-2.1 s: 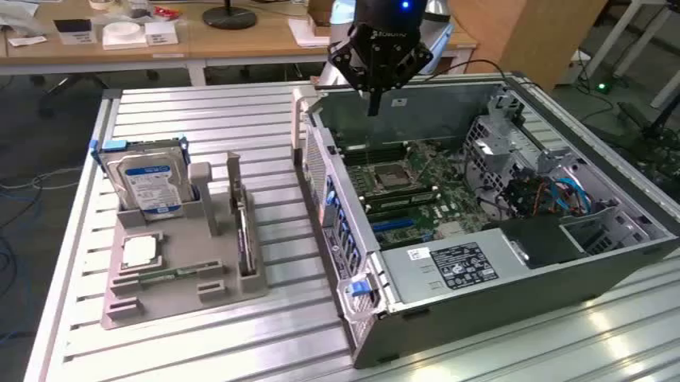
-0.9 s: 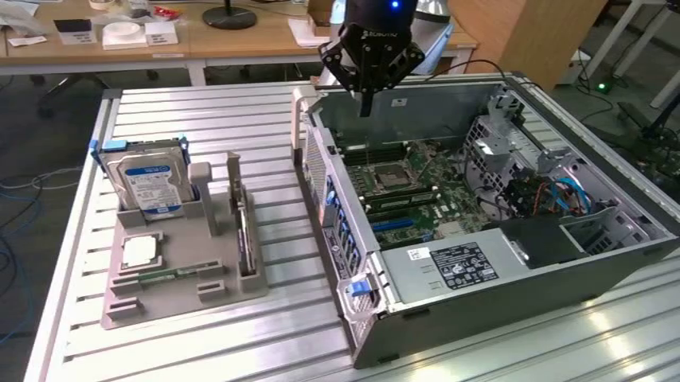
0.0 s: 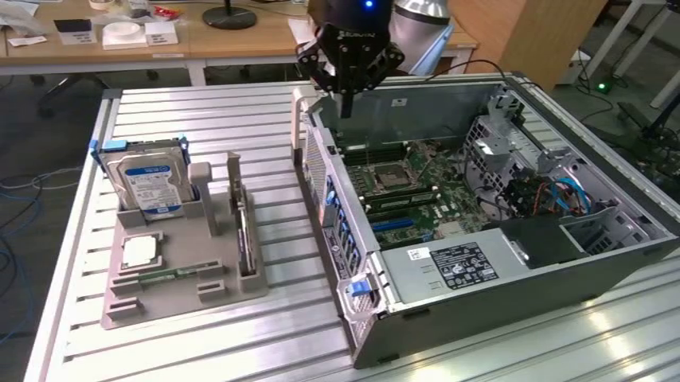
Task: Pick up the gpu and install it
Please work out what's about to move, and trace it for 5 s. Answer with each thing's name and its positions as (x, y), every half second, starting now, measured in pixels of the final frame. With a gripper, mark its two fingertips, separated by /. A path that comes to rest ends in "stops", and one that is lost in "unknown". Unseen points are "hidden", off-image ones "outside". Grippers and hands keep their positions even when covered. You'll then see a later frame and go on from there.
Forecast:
gripper: (344, 114)/(344, 114) (329, 115)/(329, 115) (313, 116)/(313, 116) (304, 117)/(303, 117) (296, 119)/(296, 119) (290, 123)/(290, 123) (280, 126)/(279, 126) (273, 127)/(272, 127) (266, 129)/(266, 129) (259, 130)/(259, 130) (251, 132)/(251, 132)

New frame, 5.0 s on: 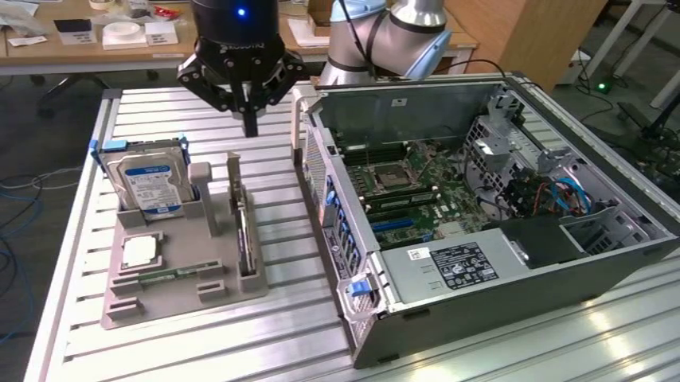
gripper: (251, 132)/(251, 132) (242, 134)/(242, 134) (234, 136)/(233, 136) (228, 137)/(228, 137) (228, 137)/(228, 137) (228, 137)/(228, 137) (229, 137)/(227, 138) (239, 136)/(217, 139) (244, 134)/(206, 140) (244, 140)/(201, 146) (245, 145)/(202, 152)

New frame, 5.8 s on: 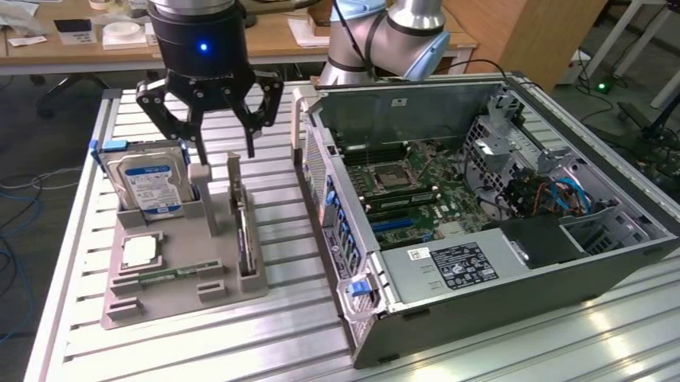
gripper: (248, 153)/(206, 159) (249, 159)/(207, 165) (250, 166)/(208, 173) (251, 174)/(209, 180) (251, 179)/(210, 185) (250, 183)/(210, 189) (251, 188)/(211, 194) (251, 192)/(212, 198) (253, 197)/(214, 203) (254, 202)/(215, 208) (259, 205)/(211, 212)

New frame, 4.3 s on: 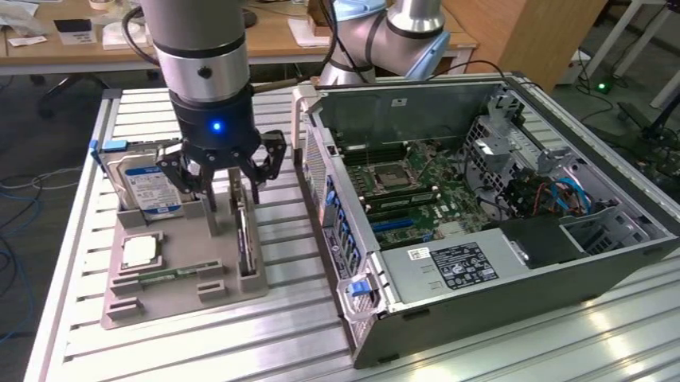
gripper: (253, 200)/(215, 206) (256, 204)/(213, 211) (259, 207)/(212, 215) (258, 210)/(211, 217) (258, 213)/(212, 220) (259, 216)/(213, 223) (259, 219)/(214, 225) (259, 222)/(215, 228) stops

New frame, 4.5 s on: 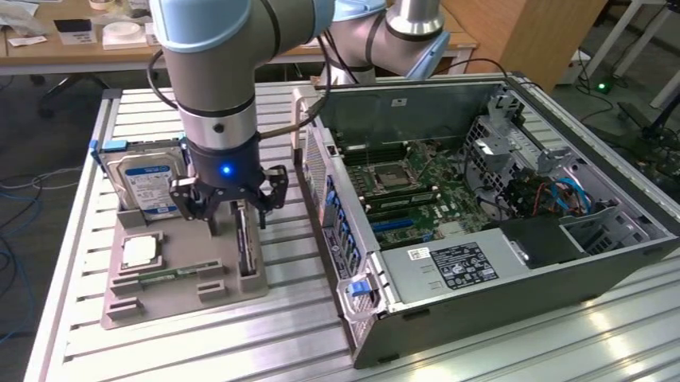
gripper: (260, 225)/(215, 230) (260, 226)/(216, 232) (260, 229)/(217, 235) (260, 232)/(218, 238) (260, 232)/(218, 238) (259, 233)/(222, 238) (260, 233)/(223, 238) (258, 234)/(226, 239) (255, 235)/(230, 239) (255, 236)/(231, 239) (251, 237)/(236, 239)

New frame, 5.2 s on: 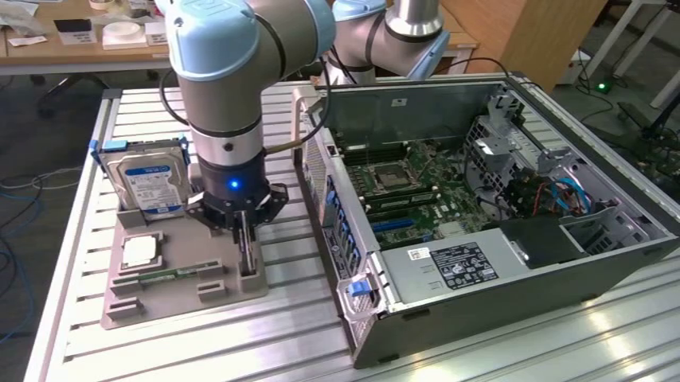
graphics card: (242, 226) (242, 226) (243, 226) (243, 225) (243, 218) (242, 210) (240, 200) (238, 189) (236, 179) (235, 168) (233, 153)
gripper: (251, 237)/(236, 239) (251, 237)/(238, 239) (251, 237)/(238, 239) (251, 236)/(238, 237) (250, 230)/(237, 232) (249, 222)/(235, 223) (247, 213)/(234, 214) (246, 202)/(232, 204) (245, 191)/(230, 193) (243, 179)/(228, 180) (242, 166)/(226, 167)

